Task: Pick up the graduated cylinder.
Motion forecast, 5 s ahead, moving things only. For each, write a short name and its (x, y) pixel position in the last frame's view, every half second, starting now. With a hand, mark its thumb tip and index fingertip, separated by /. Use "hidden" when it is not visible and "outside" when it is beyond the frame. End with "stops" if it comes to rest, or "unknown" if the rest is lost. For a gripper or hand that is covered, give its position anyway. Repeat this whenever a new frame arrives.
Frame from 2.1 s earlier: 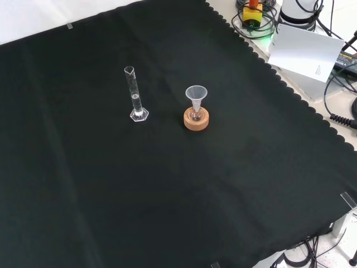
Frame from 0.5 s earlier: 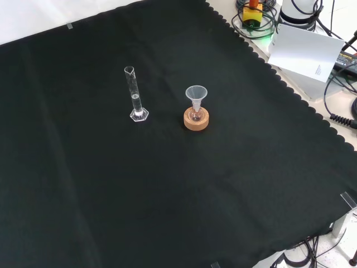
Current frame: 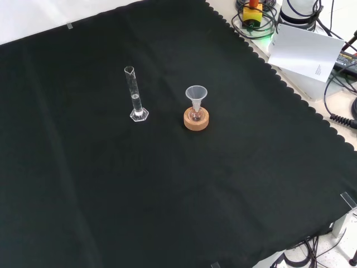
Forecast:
white and black robot hand: outside (150, 28)/(113, 22) (148, 41)/(110, 33) (143, 29)/(103, 17) (141, 29)/(102, 19) (150, 63)/(113, 59) (153, 76)/(119, 75) (151, 80)/(119, 81) (149, 83)/(119, 87) (150, 87)/(119, 92) (148, 90)/(120, 96)

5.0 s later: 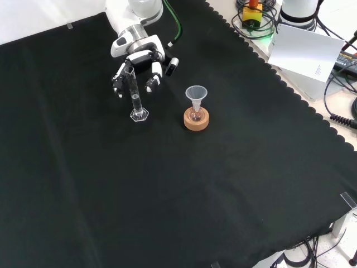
clear graduated cylinder: (135, 95) (135, 95) (135, 95) (135, 95) (135, 95) (135, 95) (135, 95) (135, 95) (135, 95) (135, 92) (135, 85)
white and black robot hand: (148, 90)/(120, 96) (147, 91)/(120, 97) (146, 92)/(122, 98) (145, 93)/(123, 99) (145, 94)/(124, 100) (143, 95)/(124, 100) (144, 99)/(125, 104) (142, 97)/(125, 103) (140, 98)/(127, 104) (141, 97)/(129, 101) (142, 92)/(130, 95)

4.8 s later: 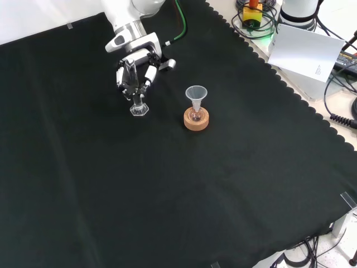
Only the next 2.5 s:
clear graduated cylinder: (135, 89) (135, 79) (141, 72) (153, 61) (166, 54) (180, 47)
white and black robot hand: (141, 95)/(129, 99) (143, 86)/(130, 90) (149, 79)/(136, 81) (161, 70)/(147, 71) (173, 63)/(160, 64) (186, 58)/(173, 59)

